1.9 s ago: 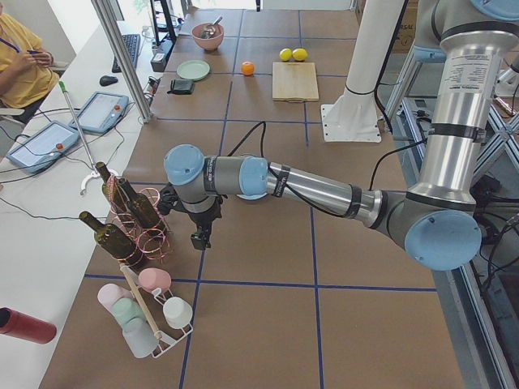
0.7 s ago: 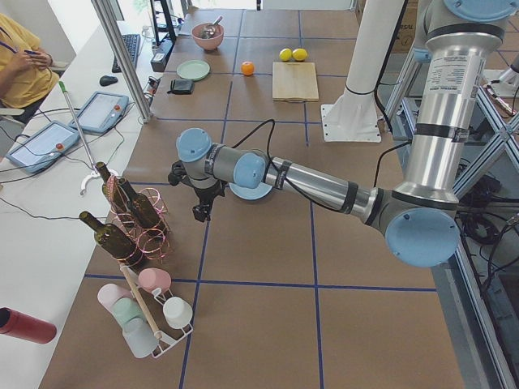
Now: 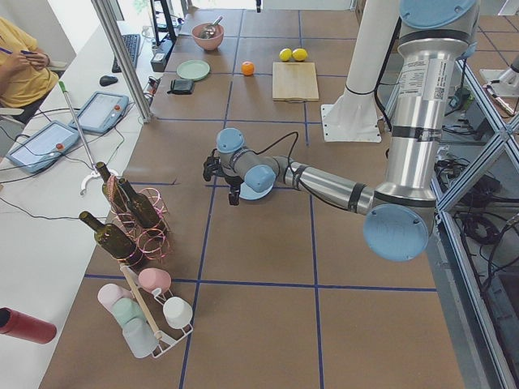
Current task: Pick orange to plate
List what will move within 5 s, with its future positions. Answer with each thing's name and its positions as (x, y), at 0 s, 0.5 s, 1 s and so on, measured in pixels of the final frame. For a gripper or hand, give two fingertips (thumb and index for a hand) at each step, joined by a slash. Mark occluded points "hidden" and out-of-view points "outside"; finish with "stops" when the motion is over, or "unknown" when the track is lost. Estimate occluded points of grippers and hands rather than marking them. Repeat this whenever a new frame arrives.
light blue plate: (251, 185) (251, 185) (251, 185) (250, 177) (248, 165) (246, 142) (245, 118) stops
human hand on the left: (24, 53)/(30, 62) (24, 54)/(30, 63) (24, 54)/(31, 63) (25, 55)/(32, 63) (26, 55)/(33, 64) (26, 55)/(33, 63) (26, 54)/(32, 62) (23, 52)/(28, 58) (18, 48)/(23, 52) (12, 44)/(19, 46) (14, 44)/(23, 48)
robot's left gripper: (236, 203)/(240, 183) (247, 205)/(250, 187) (250, 205)/(252, 189) (251, 205)/(252, 193) (251, 192)/(251, 192) (244, 145)/(244, 144) (248, 130)/(247, 130) (252, 131)/(252, 130) (252, 130)/(251, 127) (249, 130)/(248, 120) (243, 127)/(242, 117)
robot's right gripper: (260, 13)/(258, 7) (260, 13)/(258, 8) (260, 14)/(259, 8) (260, 14)/(259, 8) (260, 14)/(259, 8) (259, 14)/(258, 8) (259, 14)/(258, 8) (259, 14)/(258, 9) (260, 15)/(258, 9) (256, 26)/(254, 20) (250, 47)/(249, 41)

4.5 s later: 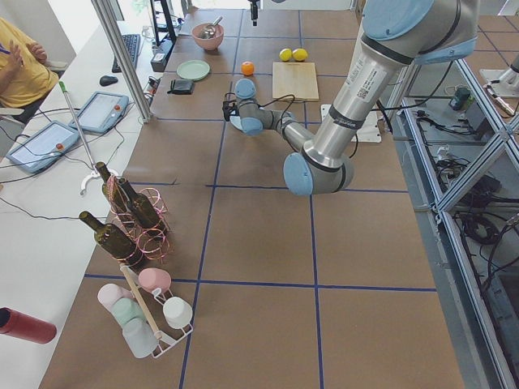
human hand on the left: (12, 44)/(19, 45) (14, 44)/(23, 48) (16, 44)/(28, 50) (14, 44)/(24, 48) (14, 43)/(21, 47) (15, 45)/(25, 49) (17, 46)/(29, 52) (18, 46)/(31, 53) (17, 45)/(31, 53) (16, 45)/(29, 51) (15, 43)/(27, 50)
human hand on the right: (32, 45)/(27, 46) (33, 48)/(27, 52) (34, 51)/(28, 57) (36, 51)/(30, 56) (37, 50)/(31, 54) (36, 50)/(30, 55) stops
robot's right gripper: (255, 27)/(254, 22) (249, 48)/(249, 42) (244, 64)/(244, 56) (246, 70)/(246, 61) (248, 72)/(247, 63) (248, 73)/(248, 65) (247, 75)/(247, 68) (250, 95)/(252, 88) (250, 110)/(253, 103) (248, 116)/(251, 109) (247, 118)/(250, 111)

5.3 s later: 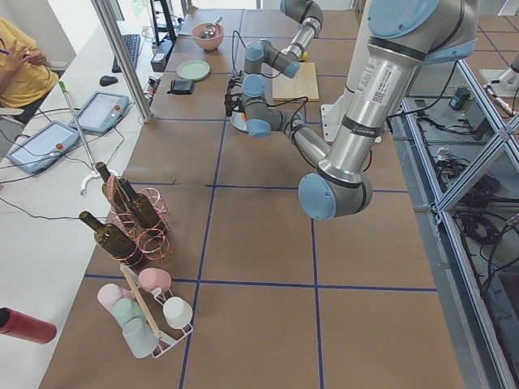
human hand on the left: (15, 43)/(26, 49) (14, 43)/(22, 48) (13, 43)/(20, 47) (12, 42)/(18, 46) (12, 42)/(18, 45) (14, 42)/(25, 48) (14, 43)/(23, 47) (12, 42)/(18, 45) (16, 45)/(22, 48) (20, 47)/(27, 51) (23, 49)/(31, 54)
robot's left gripper: (249, 126)/(248, 112) (249, 125)/(248, 111) (247, 128)/(246, 113) (233, 162)/(237, 145) (205, 203)/(218, 184) (189, 232)/(204, 210) (194, 240)/(206, 215) (212, 246)/(223, 220) (217, 256)/(228, 229) (224, 272)/(233, 245) (225, 275)/(234, 248)
robot's right gripper: (247, 118)/(250, 111) (247, 118)/(251, 109) (245, 100)/(249, 93) (237, 67)/(240, 62) (236, 44)/(237, 38) (239, 24)/(238, 17) (246, 10)/(245, 4) (249, 8)/(248, 2) (251, 9)/(249, 2) stops

